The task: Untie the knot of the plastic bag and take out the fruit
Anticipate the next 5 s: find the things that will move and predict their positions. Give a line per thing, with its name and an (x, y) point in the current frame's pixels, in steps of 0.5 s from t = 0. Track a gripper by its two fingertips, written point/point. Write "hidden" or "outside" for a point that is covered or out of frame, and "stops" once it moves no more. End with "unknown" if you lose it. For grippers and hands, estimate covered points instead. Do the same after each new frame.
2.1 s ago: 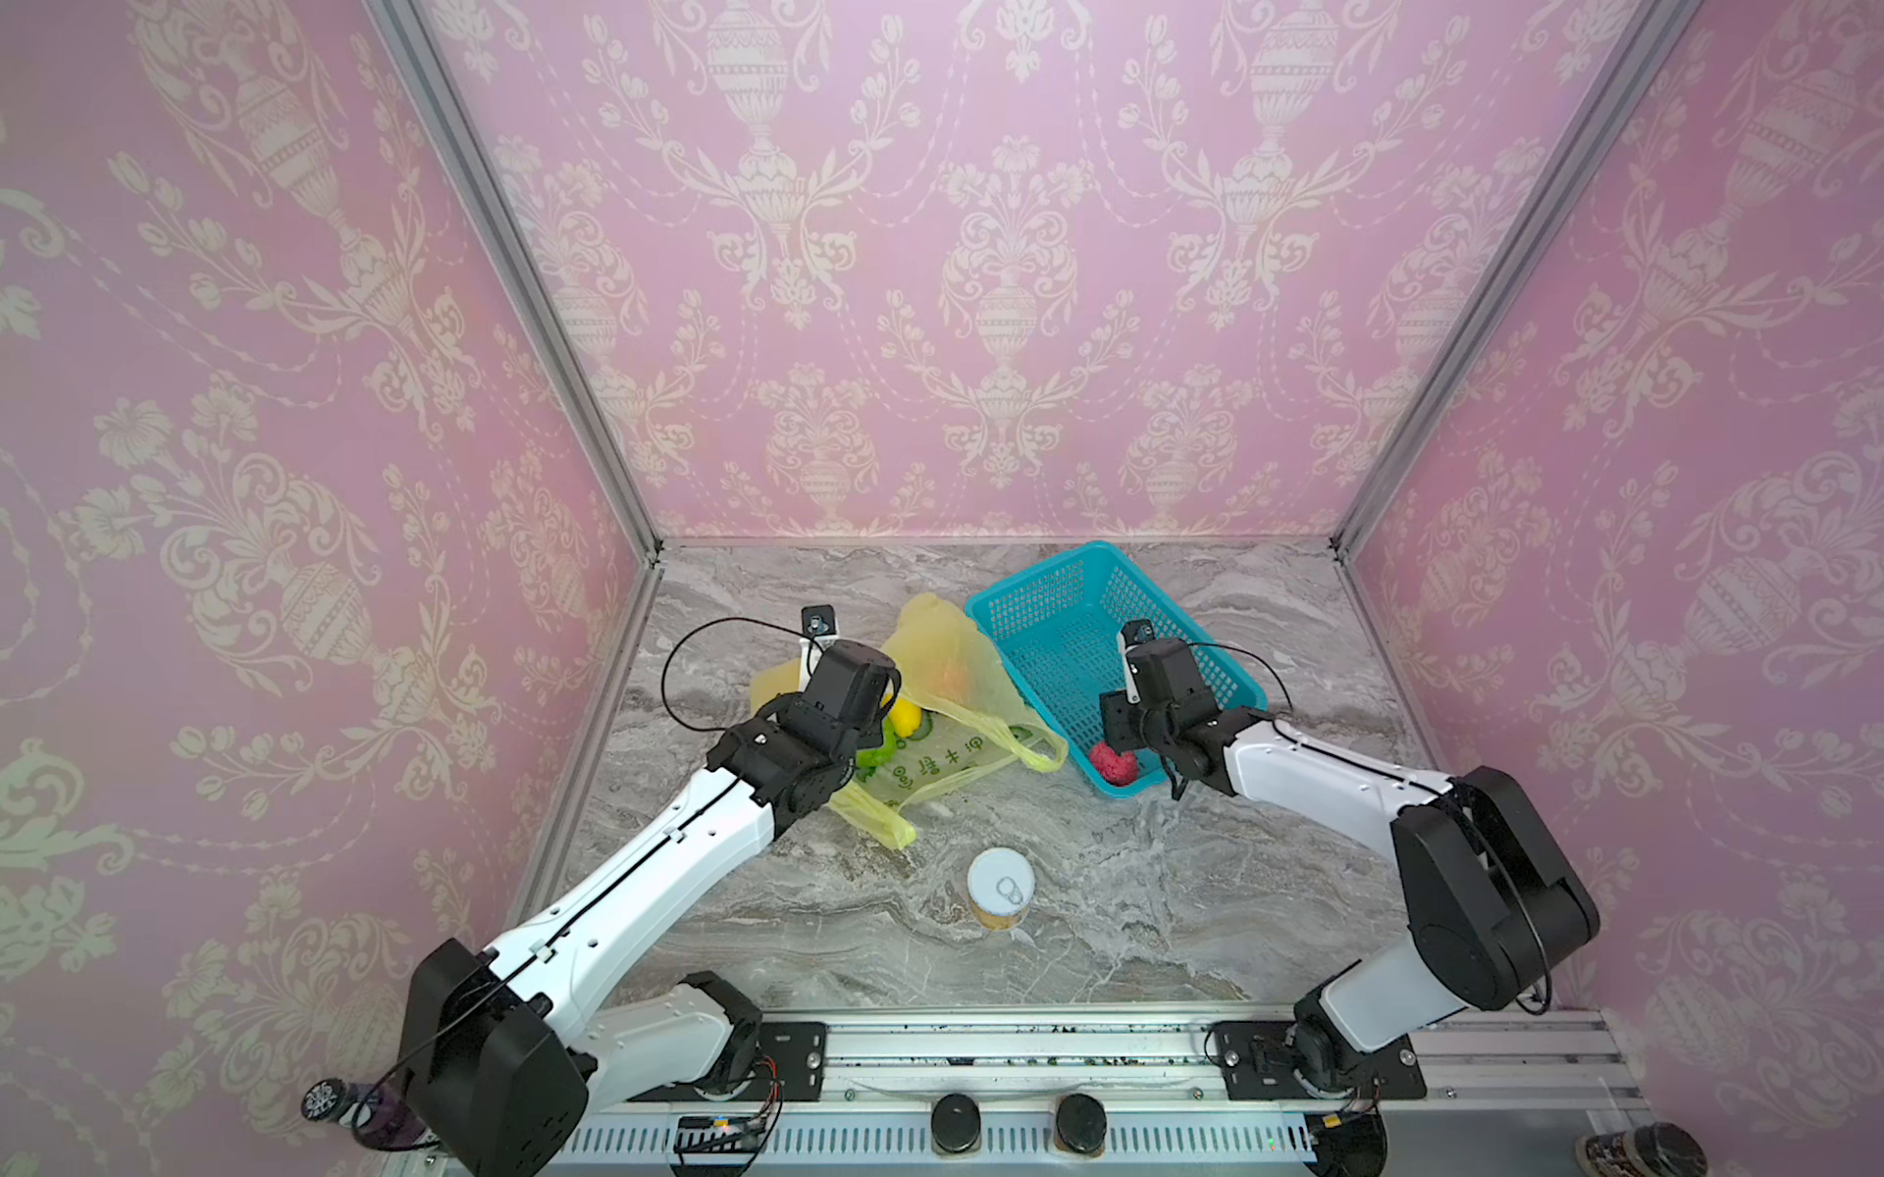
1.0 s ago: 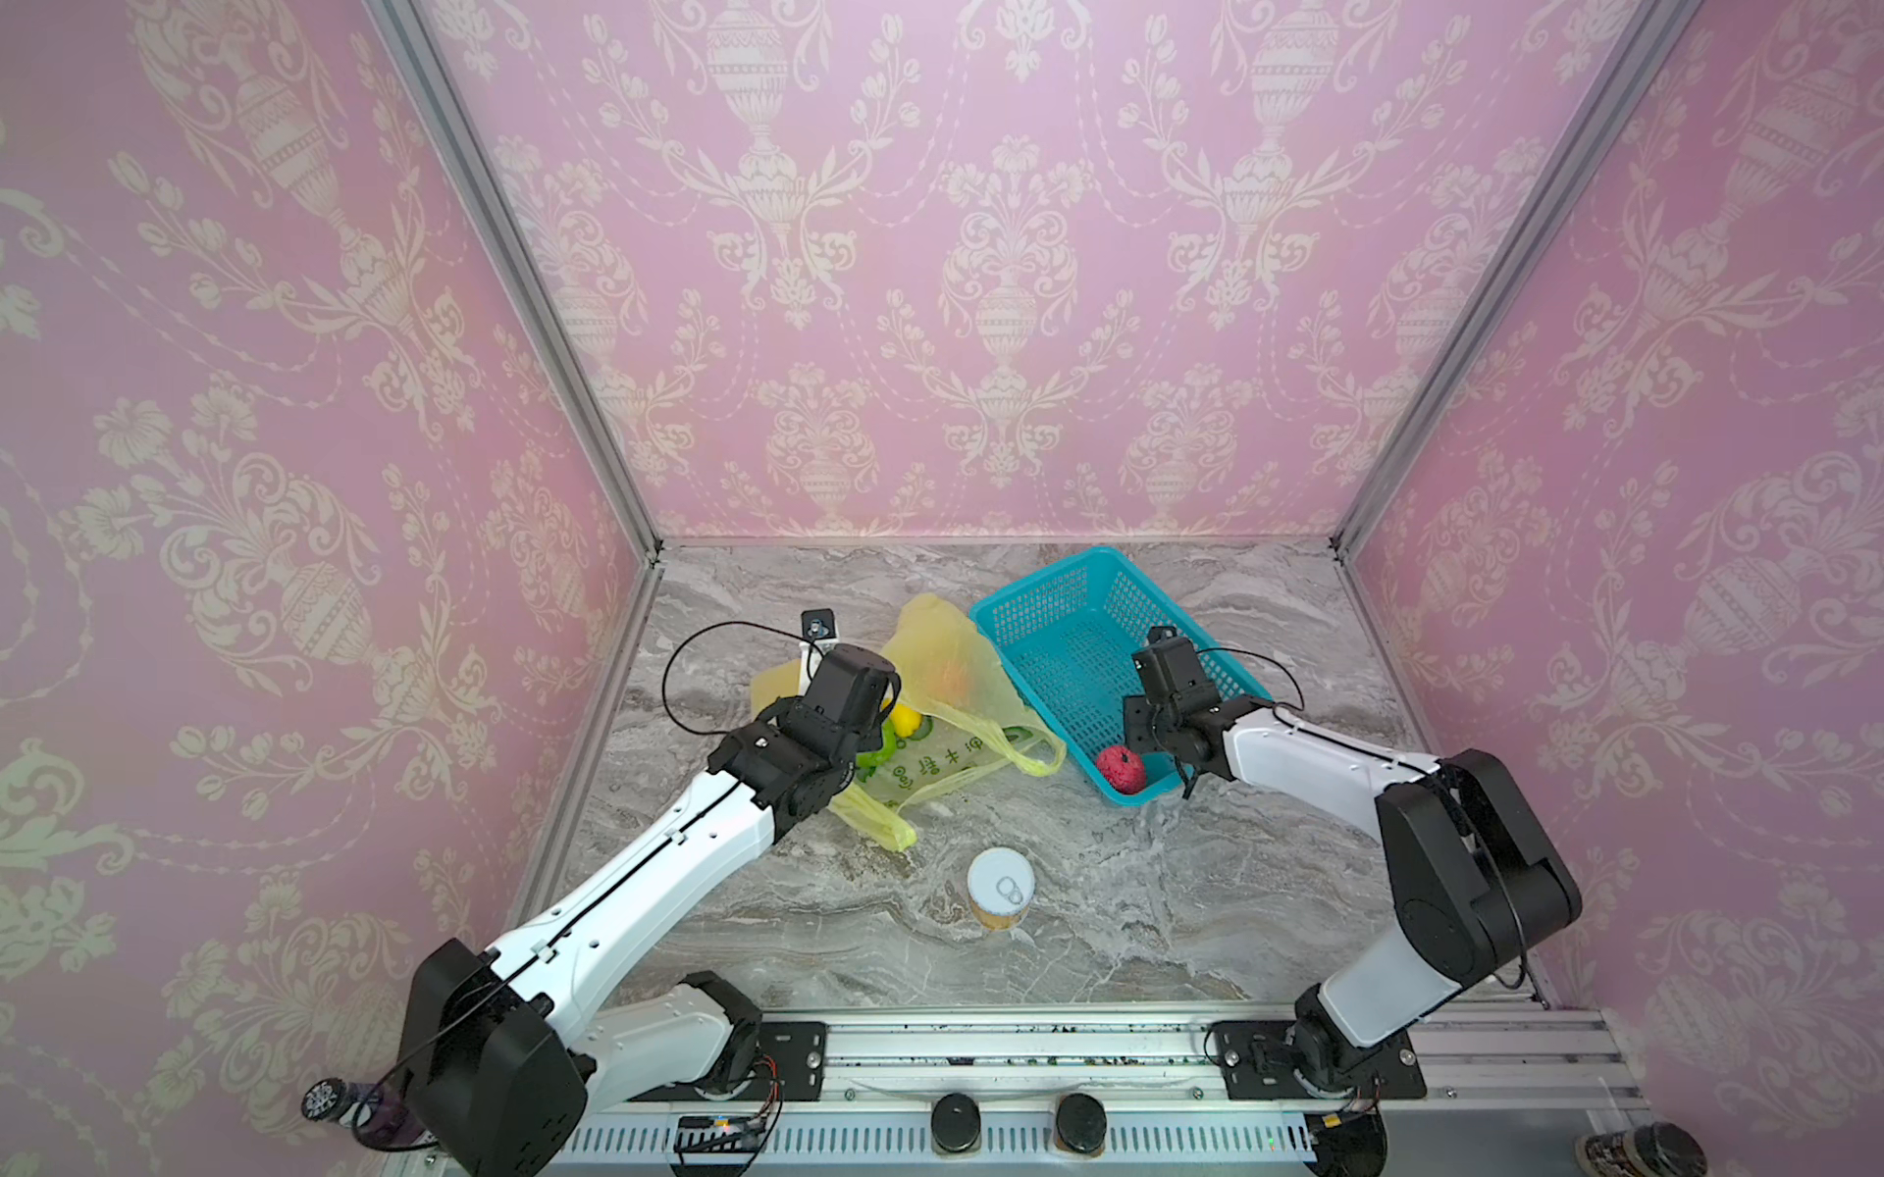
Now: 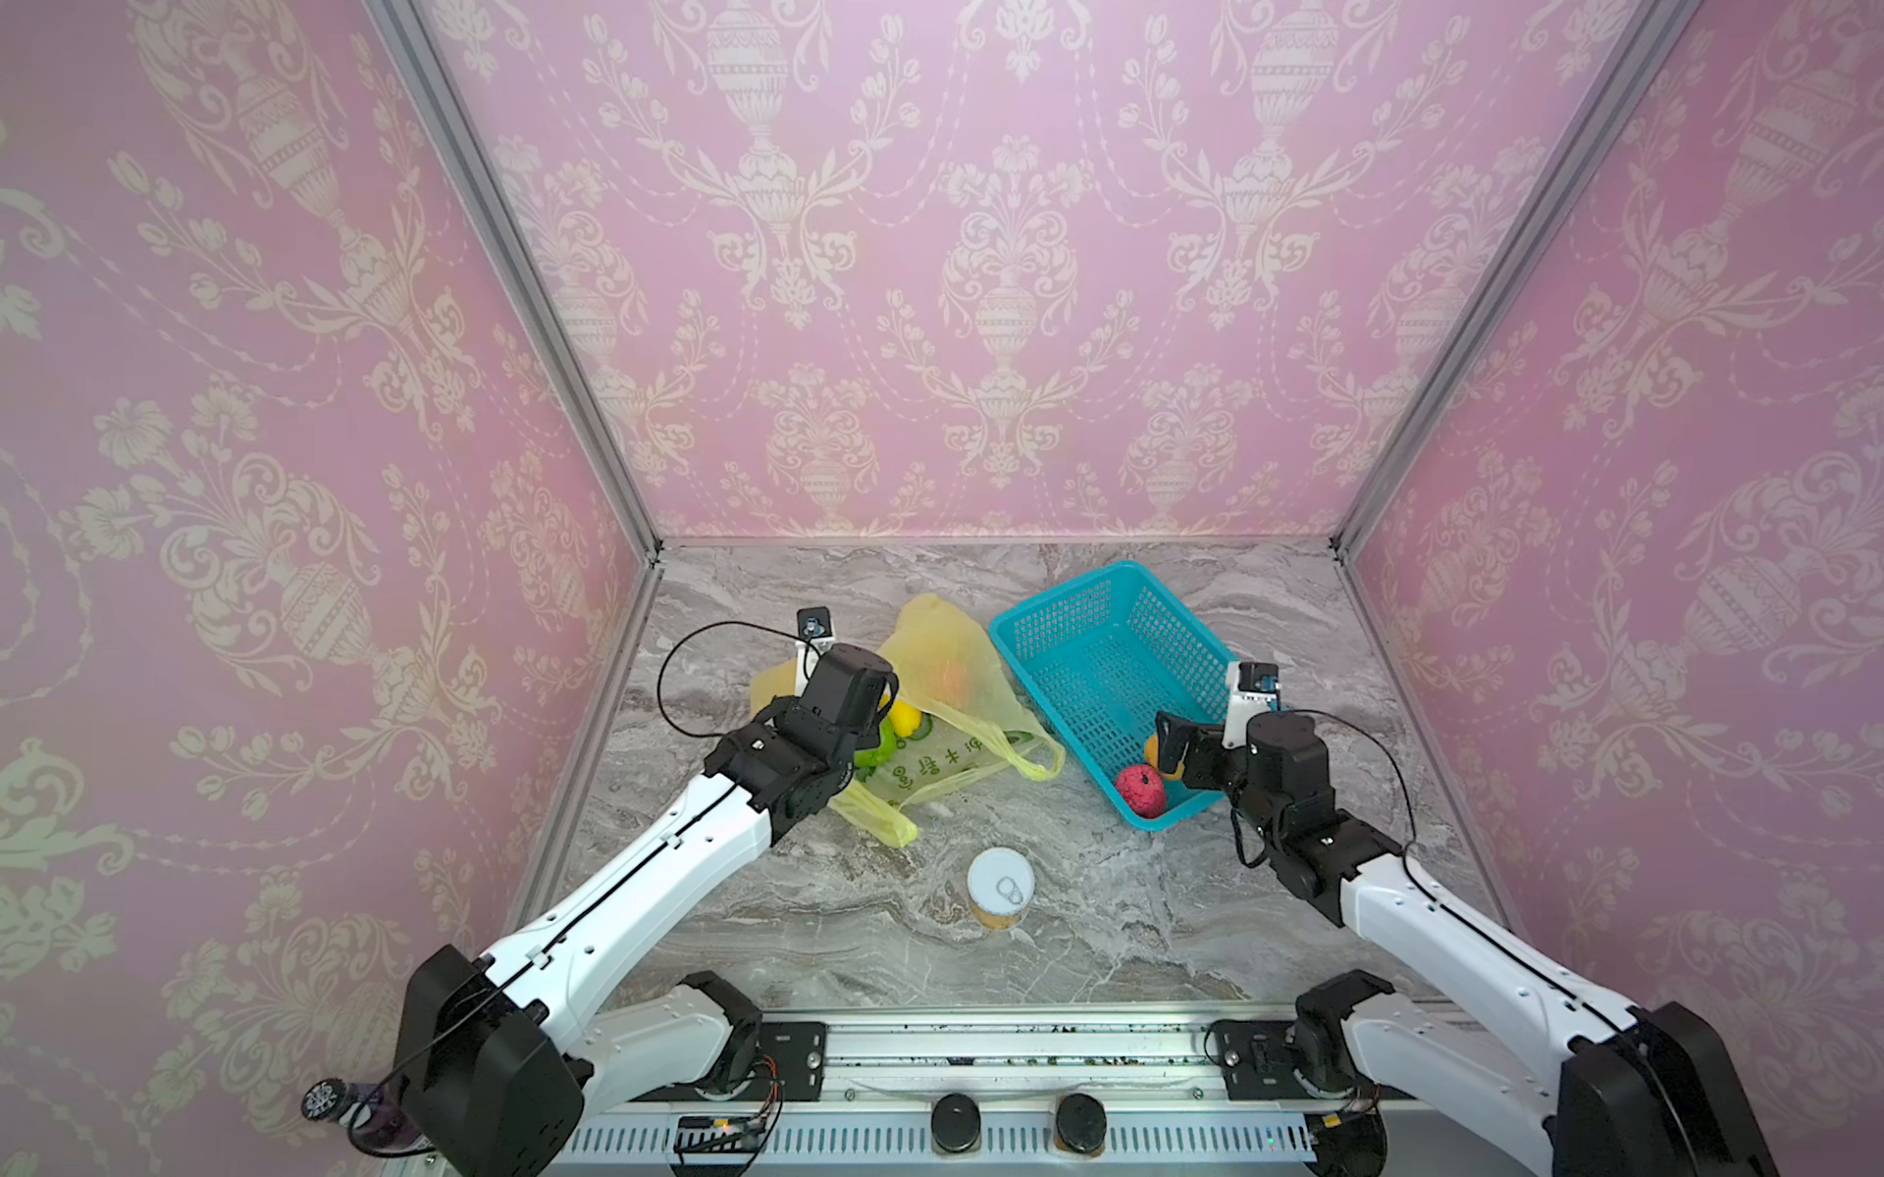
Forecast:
green fruit: (874, 744) (874, 747) (880, 749) (885, 750) hidden hidden hidden hidden (935, 725) (1030, 707) (1145, 671)
robot's left gripper: (830, 692)/(832, 692) (842, 697)/(844, 696) (869, 696)/(871, 696) (873, 700)/(875, 700) (869, 696)/(871, 696) (888, 699)/(890, 698) (889, 702)/(891, 702) (856, 706)/(859, 705) (850, 707)/(853, 707) (832, 704)/(835, 704) (824, 702)/(827, 702)
robot's right gripper: (1158, 716)/(1228, 721) (1095, 764)/(1144, 730) (954, 856)/(973, 811) (912, 779)/(929, 757) (892, 764)/(918, 738) (864, 761)/(909, 723) (865, 760)/(908, 725) (885, 754)/(910, 734) (916, 749)/(944, 726) (984, 721)/(1016, 703) (1145, 655)/(1180, 666)

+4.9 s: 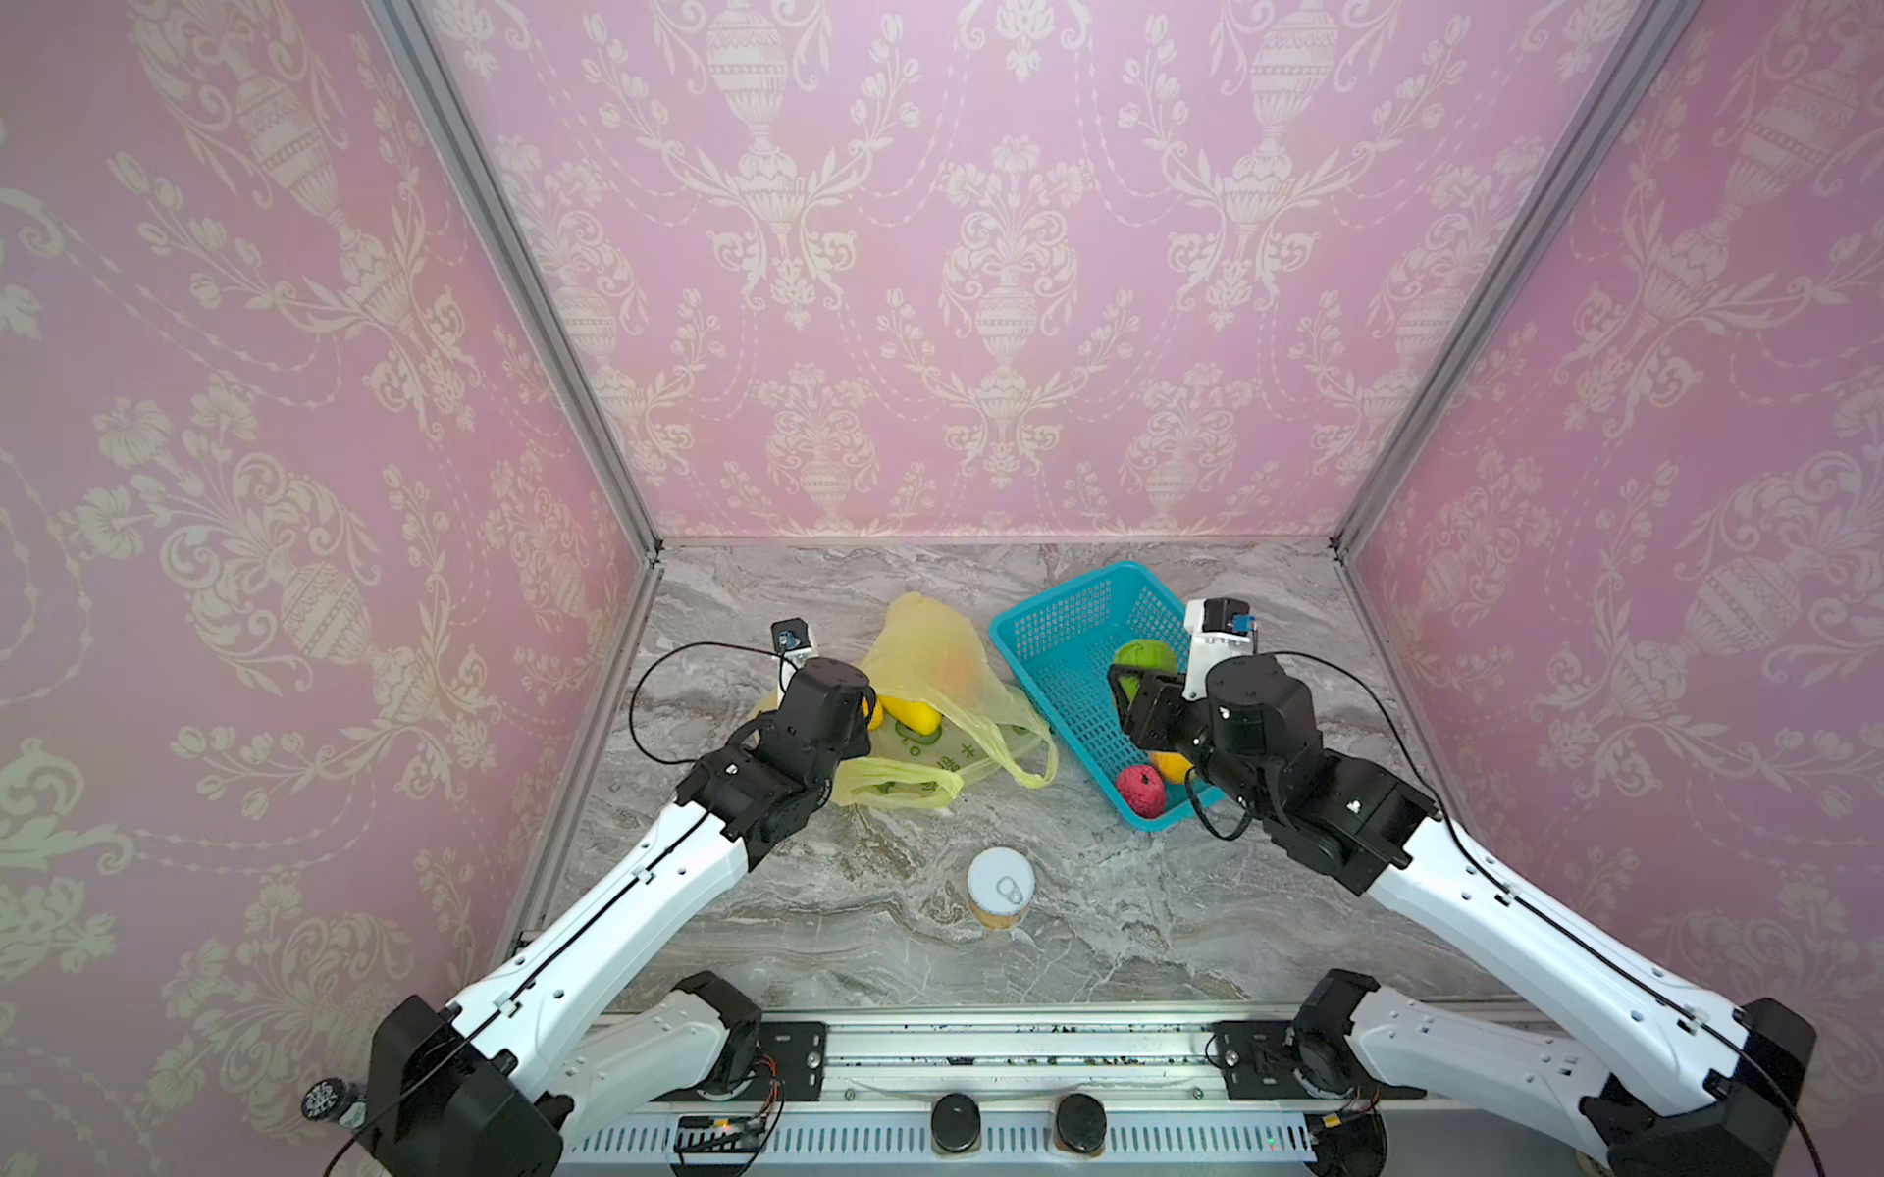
green fruit: (1145, 671) hidden hidden hidden (1210, 739) stops
robot's left gripper: (824, 700)/(826, 700) (827, 697)/(830, 697) (846, 665)/(848, 665) (805, 670)/(807, 668) (853, 716)/(856, 715) (882, 711)/(883, 710) (887, 704)/(889, 703) (863, 713)/(866, 712) (871, 721)/(873, 721) (855, 716)/(857, 715) (831, 700)/(833, 700)
robot's right gripper: (1113, 670)/(1148, 675) (1166, 680)/(1203, 689) (1188, 699)/(1227, 710) (1190, 673)/(1259, 701) (1088, 717)/(1115, 711) (970, 784)/(990, 772) (949, 784)/(965, 776) (867, 771)/(914, 745) (853, 770)/(900, 749) (885, 765)/(902, 757) (916, 784)/(928, 777)

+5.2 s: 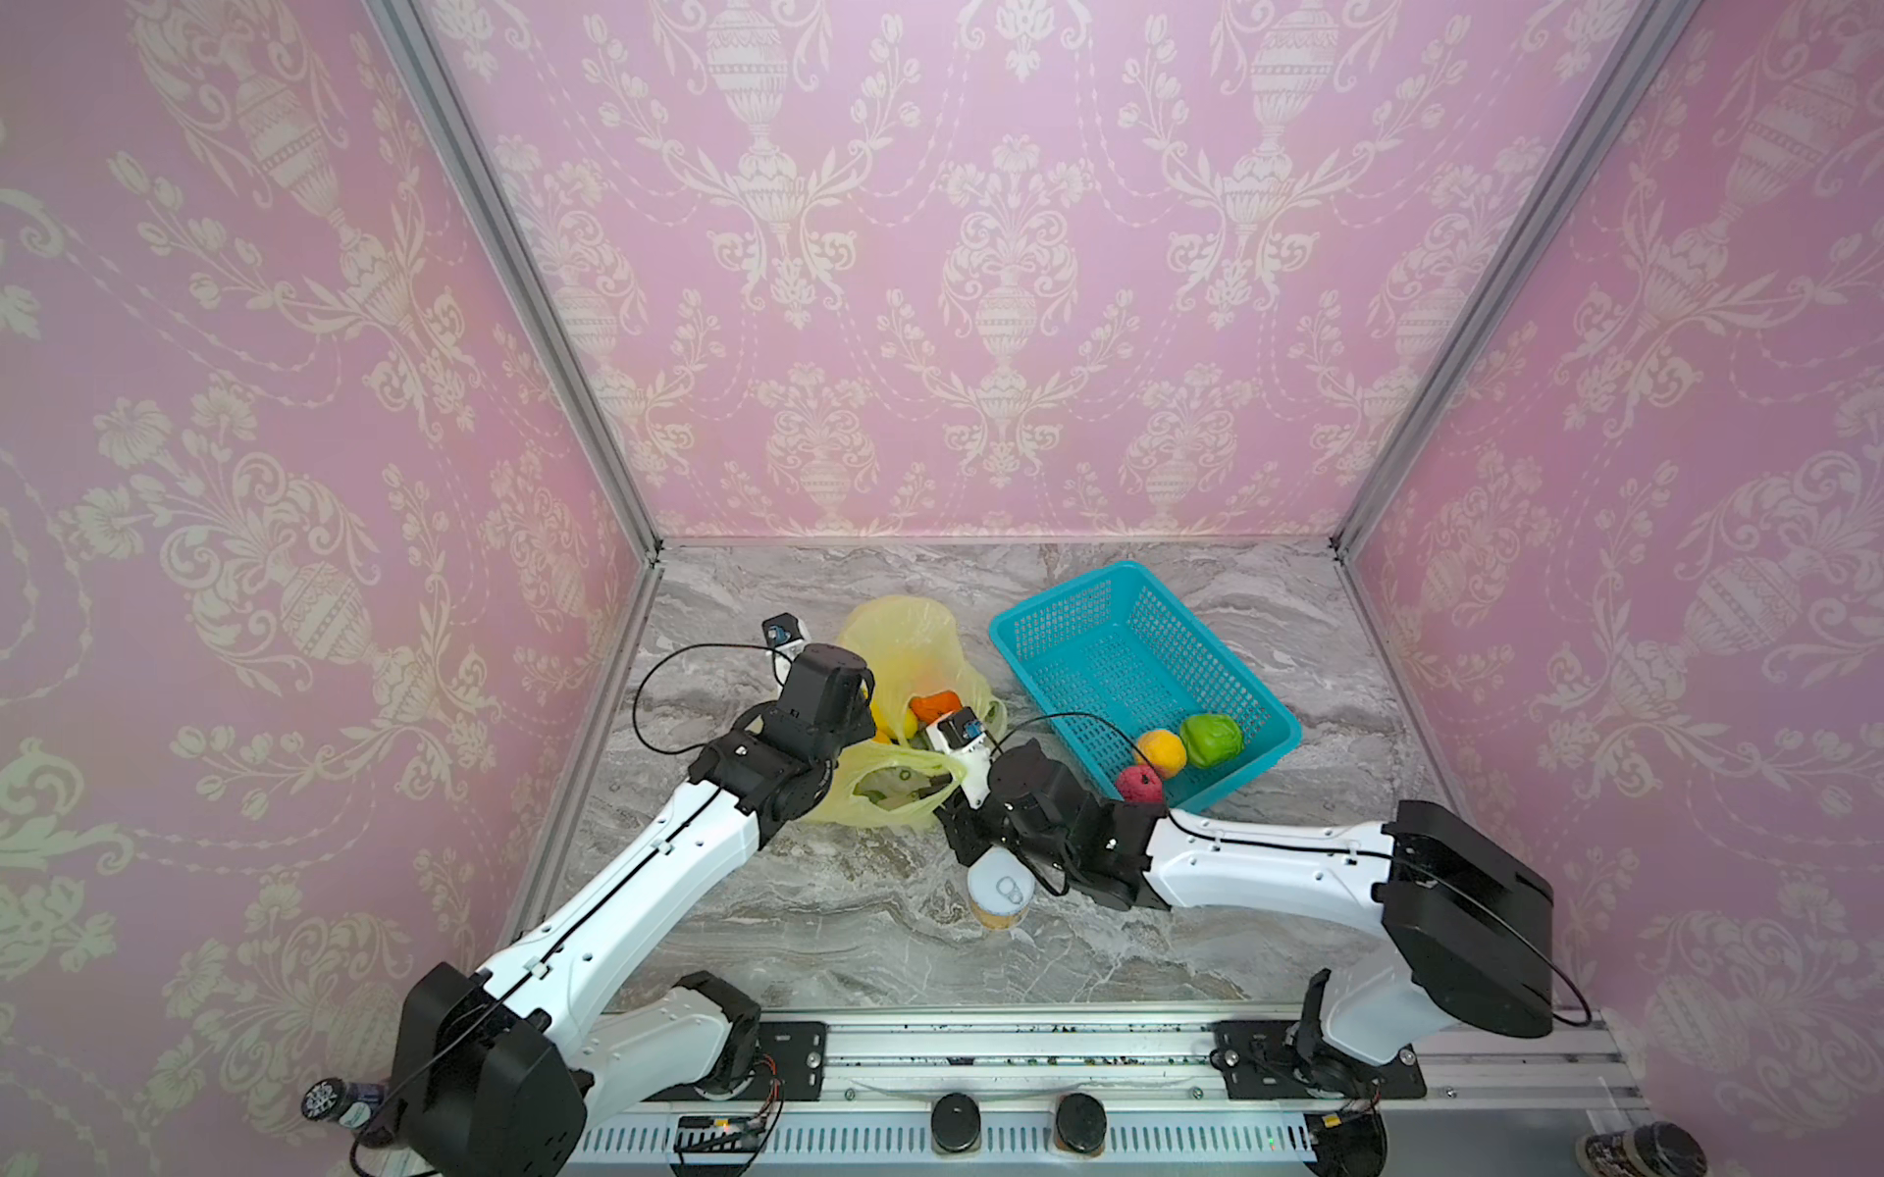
yellow plastic bag: (898, 712) (895, 712) (864, 696) (845, 649) (850, 658) (886, 670) (890, 681) (897, 691) (898, 691) (902, 702) (905, 715)
bright orange fruit: (936, 709) (936, 706) (925, 692) hidden hidden (915, 645) (912, 653) (926, 670) (927, 668) (928, 670) (934, 683)
robot's left gripper: (831, 695)/(834, 694) (836, 691)/(838, 690) (849, 653)/(851, 652) (833, 607)/(835, 606) (848, 609)/(850, 608) (861, 614)/(863, 614) (872, 623)/(874, 623) (865, 663)/(868, 662) stops
robot's right gripper: (920, 793)/(931, 784) (945, 781)/(960, 769) (903, 791)/(942, 765) (867, 702)/(923, 680) (911, 693)/(937, 682) (934, 725)/(984, 704) (914, 697)/(952, 685) (952, 658)/(1015, 637) (960, 739)/(1022, 697) (891, 765)/(947, 710) (904, 739)/(913, 732)

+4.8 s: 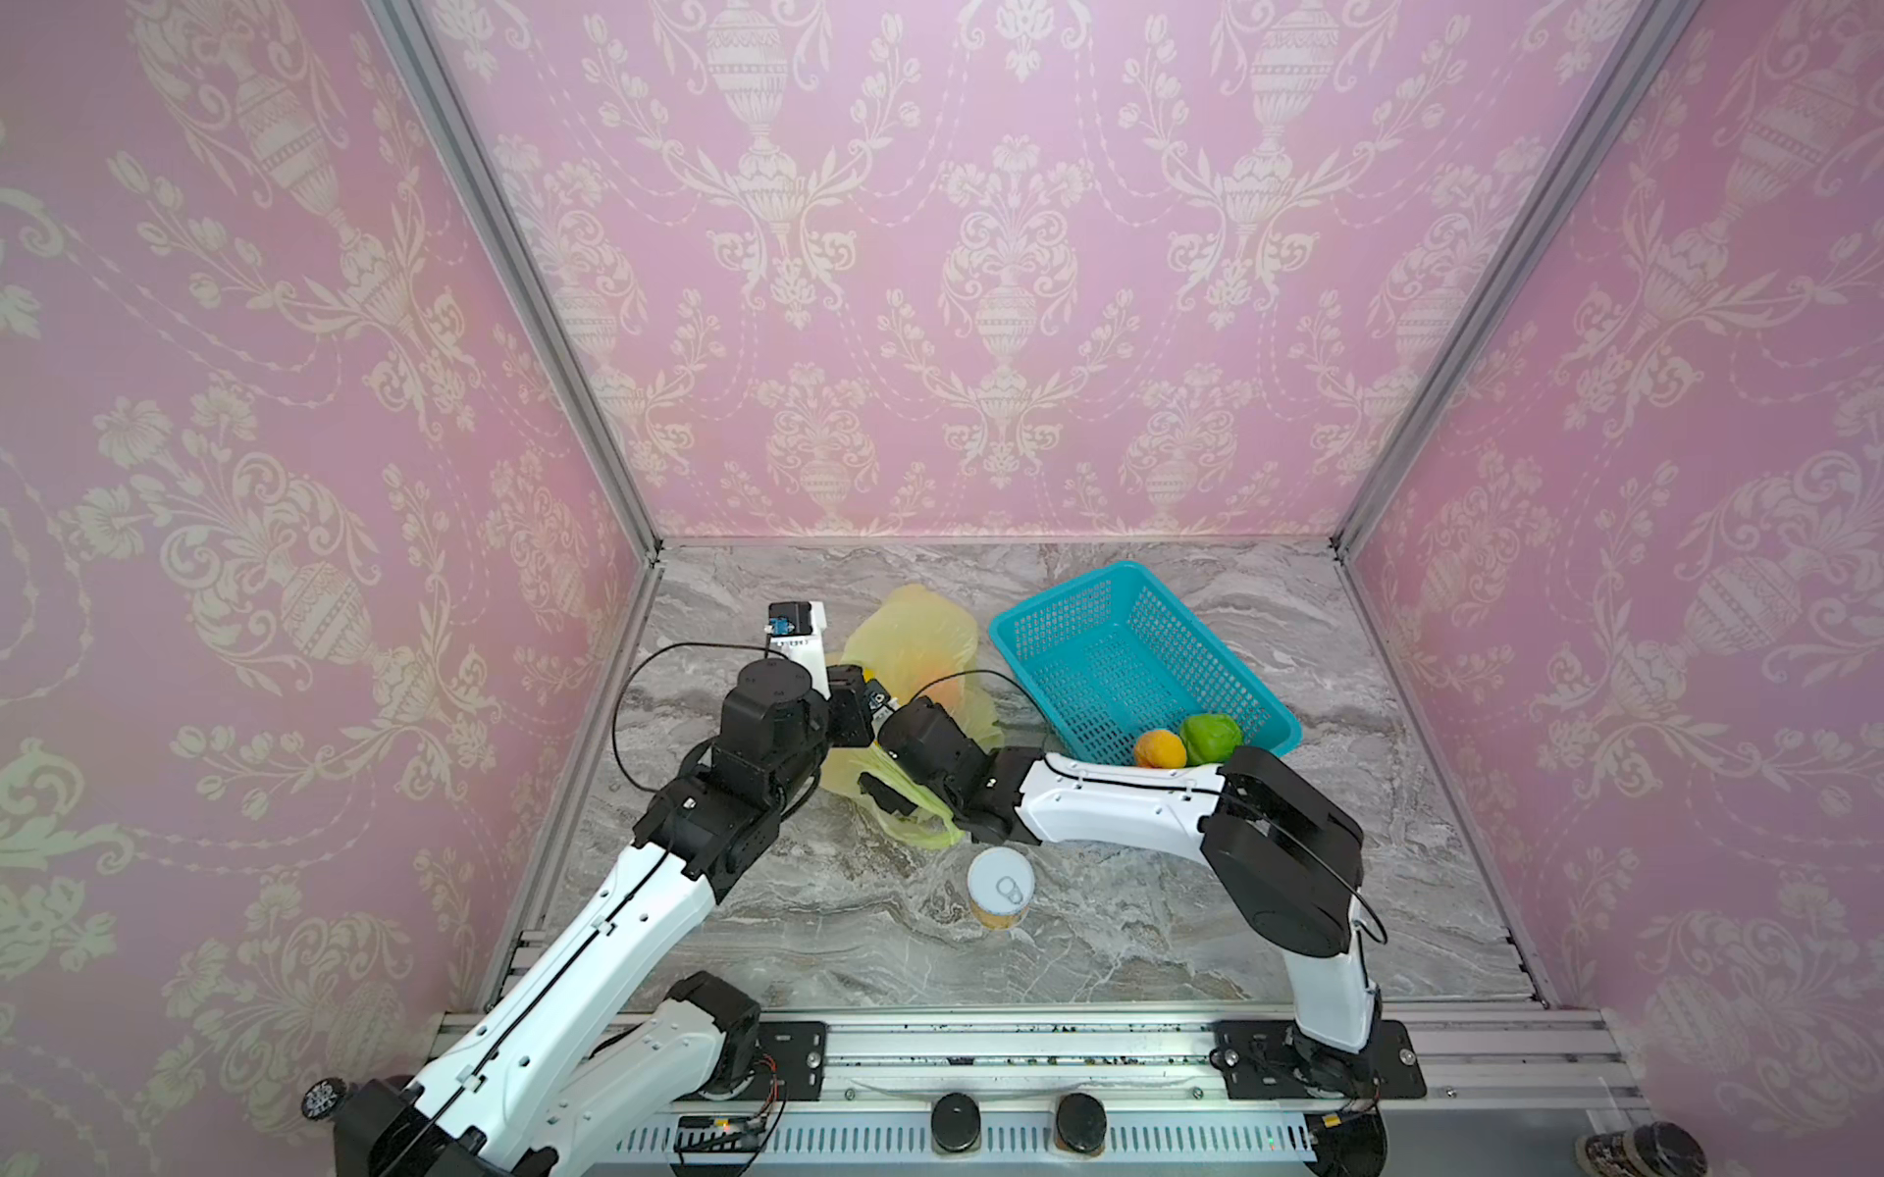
bright orange fruit: (930, 674) (940, 701) (944, 708) (945, 709) (945, 709) (945, 709) hidden hidden hidden hidden hidden
yellow mango: (877, 700) (887, 708) (891, 713) (892, 715) (892, 715) (890, 715) (887, 713) (888, 707) (891, 707) (901, 714) (910, 719)
robot's left gripper: (857, 667)/(860, 667) (848, 672)/(851, 671) (861, 685)/(863, 685) (864, 687)/(866, 687) (867, 689)/(869, 689) (863, 689)/(865, 689) (866, 691)/(868, 691) (870, 692)/(872, 693) stops
robot's right gripper: (865, 764)/(913, 722) (972, 691)/(974, 690) (1063, 690)/(1106, 677) (1051, 747)/(1120, 702) (969, 802)/(989, 780) (906, 763)/(945, 739) (910, 719)/(972, 702) (921, 690)/(967, 684) (914, 676)/(968, 675) (931, 665)/(957, 669) (974, 698)/(1001, 699)

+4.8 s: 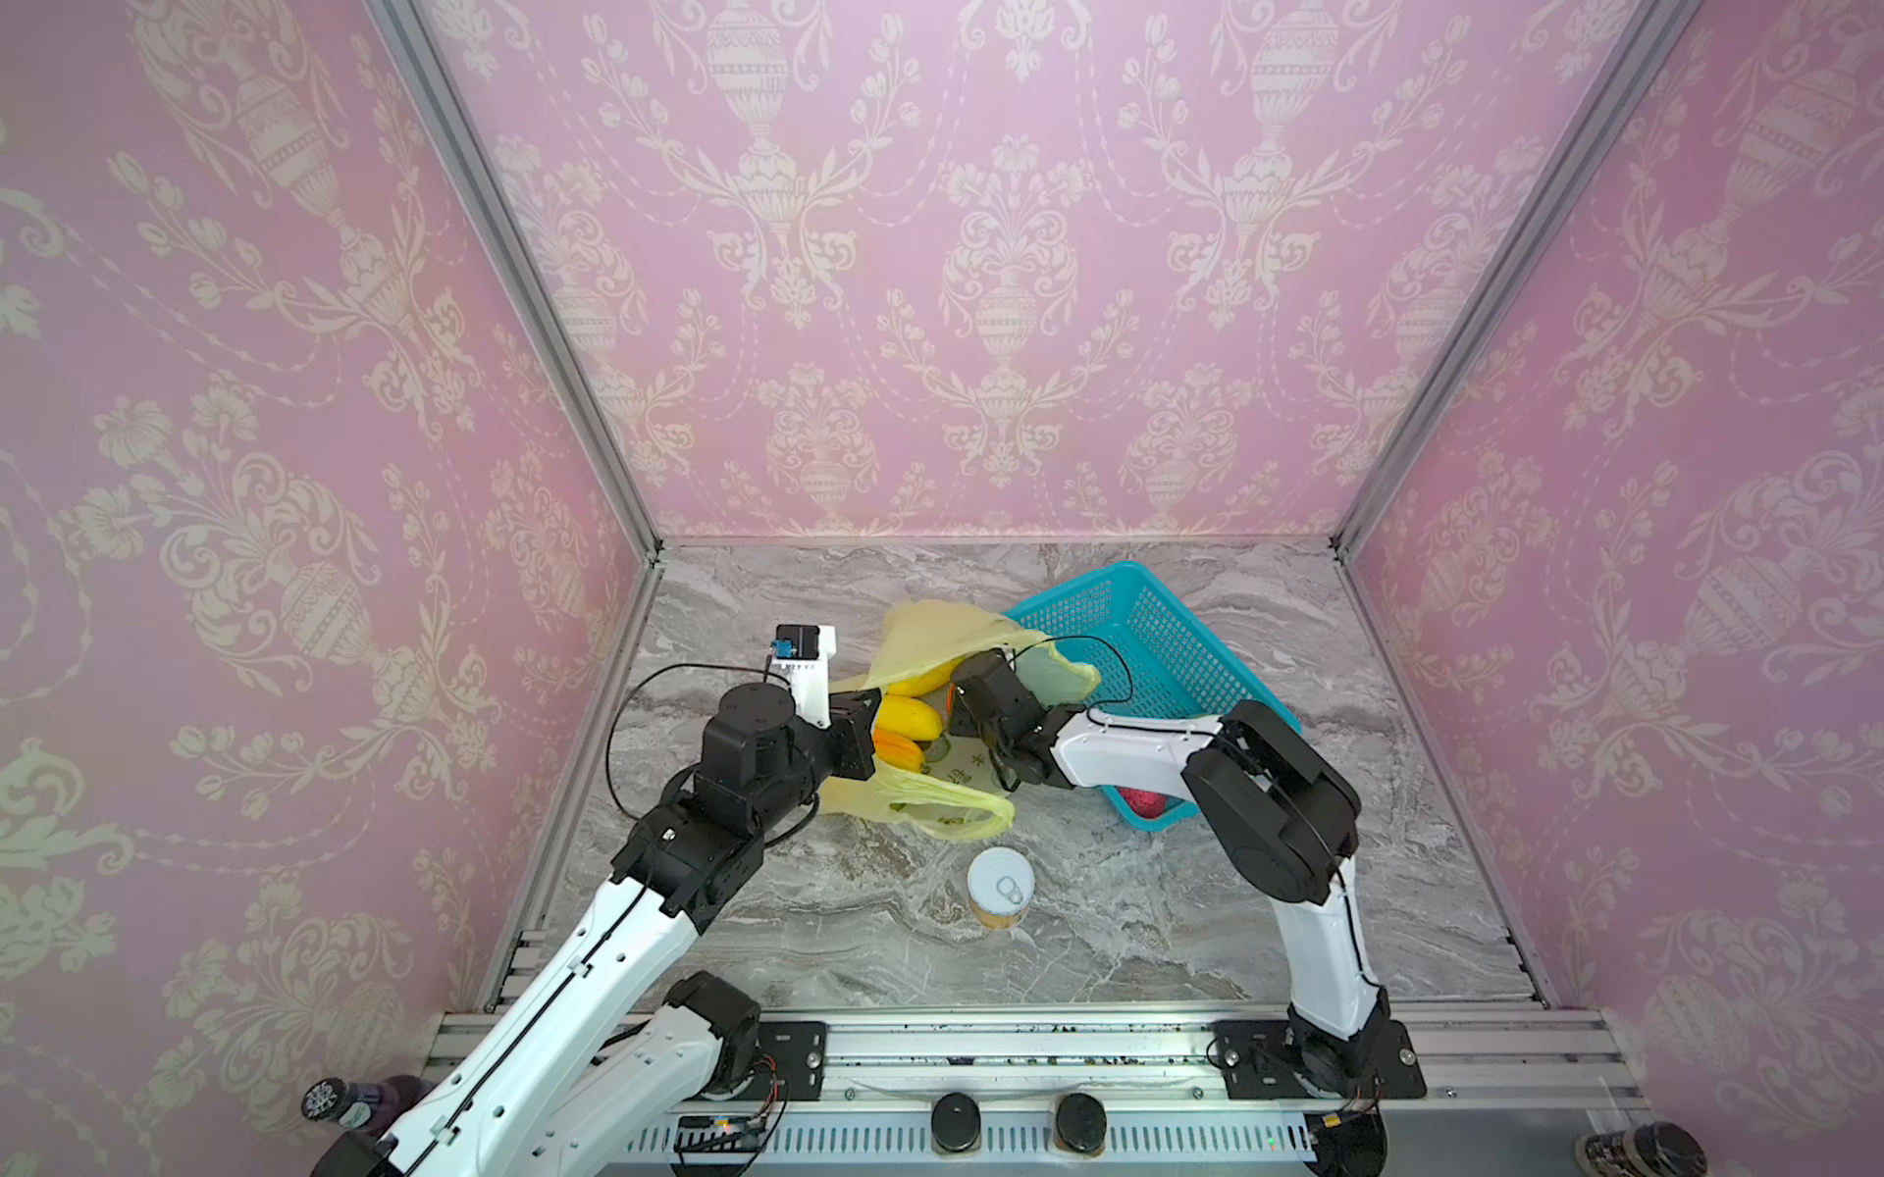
bright orange fruit: hidden (977, 715) (1033, 740) (1163, 718) (1179, 711) (1150, 716) stops
robot's left gripper: (877, 695)/(879, 695) (865, 704)/(867, 704) (858, 702)/(860, 701) (832, 713)/(835, 713) (815, 714)/(818, 713) (824, 742)/(827, 741) (830, 737)/(833, 737) (836, 737)/(838, 737) stops
robot's right gripper: (958, 689)/(984, 691) (964, 708)/(991, 704) (1005, 741)/(1030, 723) (1176, 699)/(1209, 696) (1148, 709)/(1179, 710) (1130, 707)/(1160, 707) (1133, 701)/(1183, 706) (1131, 699)/(1181, 690) (997, 814)/(1015, 785) (946, 785)/(959, 769) (929, 776)/(949, 756)

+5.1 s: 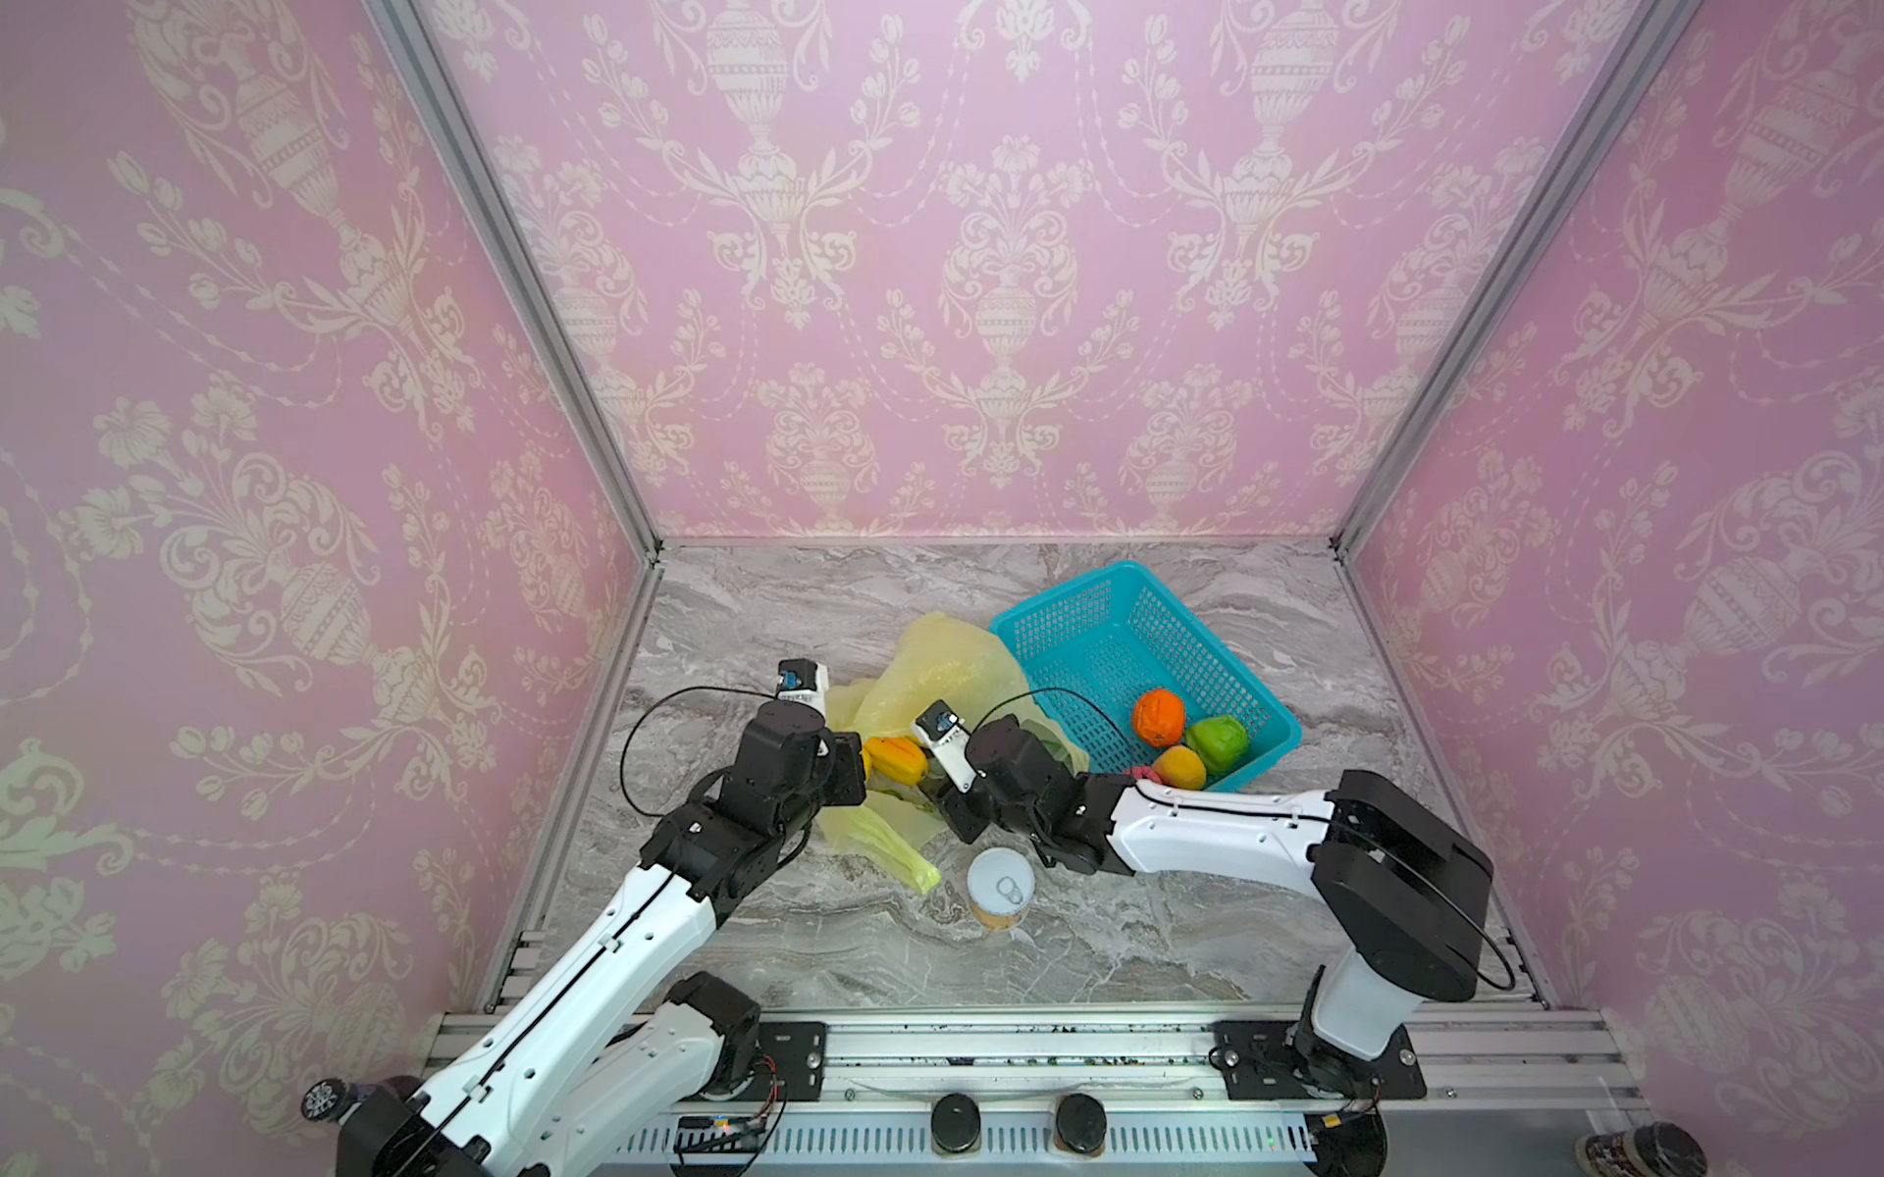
orange-yellow mango: (895, 759) (892, 753) (898, 756) hidden hidden hidden (913, 774) (956, 764) (1043, 725) (1130, 686) (1107, 686)
robot's left gripper: (849, 739)/(851, 739) (850, 730)/(852, 730) (858, 749)/(860, 749) (868, 761)/(870, 761) (891, 770)/(893, 770) (885, 767)/(887, 768) (879, 768)/(881, 769) (863, 767)/(865, 767) stops
robot's right gripper: (919, 787)/(944, 761) (896, 811)/(921, 777) (901, 791)/(931, 759) (840, 815)/(891, 769) (813, 777)/(870, 743) (857, 779)/(896, 756) (894, 784)/(932, 760) (936, 800)/(968, 760) (1090, 691)/(1136, 677) (1111, 693)/(1154, 696) (1085, 699)/(1125, 701)

